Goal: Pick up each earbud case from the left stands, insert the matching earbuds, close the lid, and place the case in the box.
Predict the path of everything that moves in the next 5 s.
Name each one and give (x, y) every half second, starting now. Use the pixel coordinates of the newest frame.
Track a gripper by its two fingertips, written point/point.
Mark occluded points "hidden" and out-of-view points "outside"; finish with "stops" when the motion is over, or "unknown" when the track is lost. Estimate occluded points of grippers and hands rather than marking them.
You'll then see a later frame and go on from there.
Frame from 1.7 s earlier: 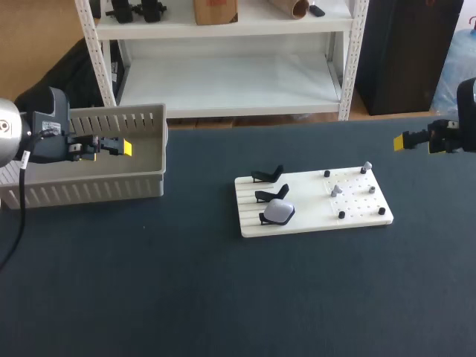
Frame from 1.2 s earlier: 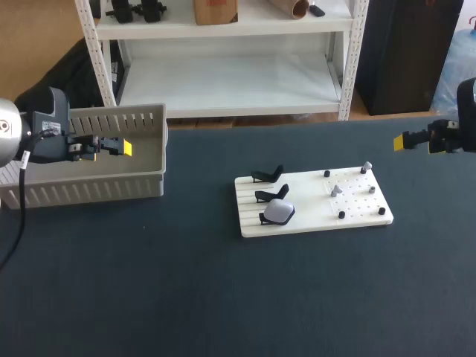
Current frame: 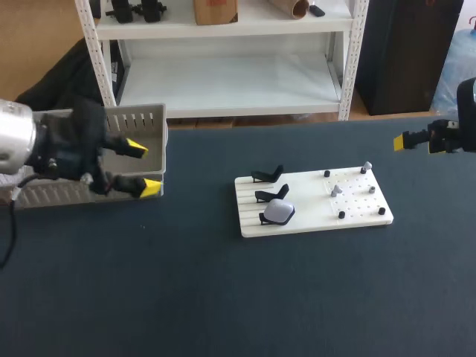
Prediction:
robot's left gripper: (143, 154)/(157, 185) (198, 171)/(211, 209) (233, 180)/(239, 218) (237, 184)/(244, 221) (255, 190)/(263, 225) (265, 195)/(271, 224) (271, 199)/(277, 224) (274, 204)/(278, 223) (275, 207)/(278, 222) stops

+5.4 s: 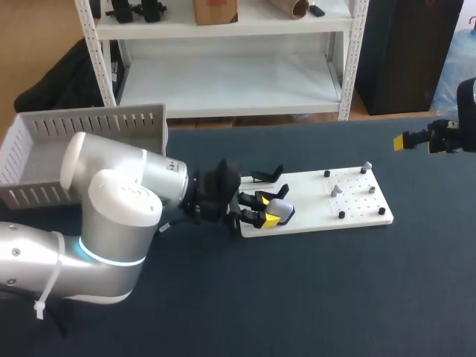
lavender earbud case: (279, 211) (277, 205) (269, 178) (288, 159) (305, 154) (309, 157) (311, 159) (291, 155) (272, 139) (271, 135) (271, 135)
robot's left gripper: (275, 211)/(277, 219) (274, 205)/(276, 213) (267, 179)/(269, 188) (289, 155)/(291, 164) (302, 152)/(304, 162) (306, 157)/(308, 167) (309, 160)/(310, 170) (291, 160)/(293, 169) (272, 143)/(274, 151) (271, 139)/(273, 147) (271, 139)/(273, 147)
robot's right gripper: (397, 146)/(430, 149) (397, 146)/(430, 149) (397, 146)/(429, 149) (358, 168)/(391, 167) (328, 172)/(362, 168) (322, 168)/(355, 164) (324, 163)/(357, 159) (357, 156)/(390, 147) (369, 160)/(405, 147) (366, 168)/(402, 153) (369, 164)/(385, 154)

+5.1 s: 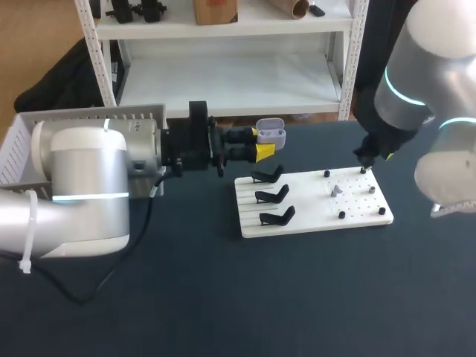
lavender earbud: (367, 167) hidden hidden hidden hidden hidden (357, 155) (350, 151) (346, 150) (332, 145) (312, 138)
robot's right gripper: (369, 166)/(384, 157) (366, 171)/(381, 162) (366, 173)/(379, 165) (364, 175)/(378, 167) (367, 172)/(373, 169) (366, 158)/(372, 155) (353, 157)/(360, 153) (341, 148)/(349, 144) (343, 149)/(351, 146) (323, 140)/(334, 139) (318, 139)/(328, 141)

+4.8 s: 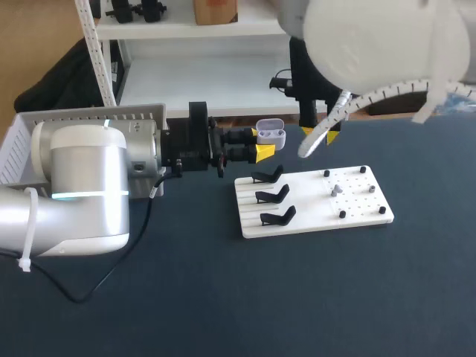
lavender earbud: (320, 140) (301, 136) (277, 122) (276, 128) (275, 132) stops
robot's right gripper: (319, 139)/(329, 141) (301, 135)/(311, 137) (276, 119)/(285, 121) (275, 127)/(284, 128) (274, 132)/(282, 133) (275, 131)/(283, 132) (274, 133)/(283, 135) (272, 135)/(284, 138) (271, 133)/(295, 136) (290, 137)/(343, 146) (298, 144)/(350, 158)

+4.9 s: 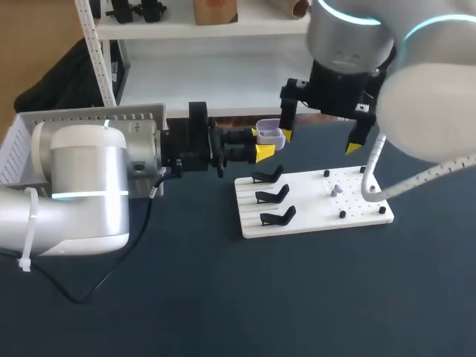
lavender earbud: (337, 190) (337, 190) (337, 190) (337, 190) (337, 190) (337, 190) (337, 190) (337, 190) (337, 186) (339, 165) (310, 132)
robot's right gripper: (295, 138)/(348, 149) (322, 159)/(372, 171) (324, 183)/(368, 196) (328, 191)/(352, 200) (329, 190)/(348, 197) (330, 190)/(346, 196) (331, 192)/(343, 196) (333, 194)/(340, 197) (335, 189)/(343, 192) (339, 169)/(347, 170) (304, 134)/(313, 134)

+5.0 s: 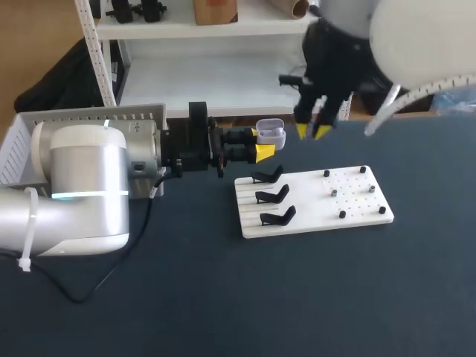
lavender earbud: (310, 132) (277, 121) (270, 123) (267, 125) (268, 129) (268, 132) stops
robot's right gripper: (304, 134)/(313, 134) (271, 123)/(280, 123) (262, 126)/(270, 125) (263, 129)/(271, 127) (264, 130)/(272, 128) (266, 133)/(274, 132) (264, 136)/(272, 134) (262, 135)/(272, 133) (258, 134)/(271, 131) (259, 134)/(272, 131) (258, 128)/(273, 125)

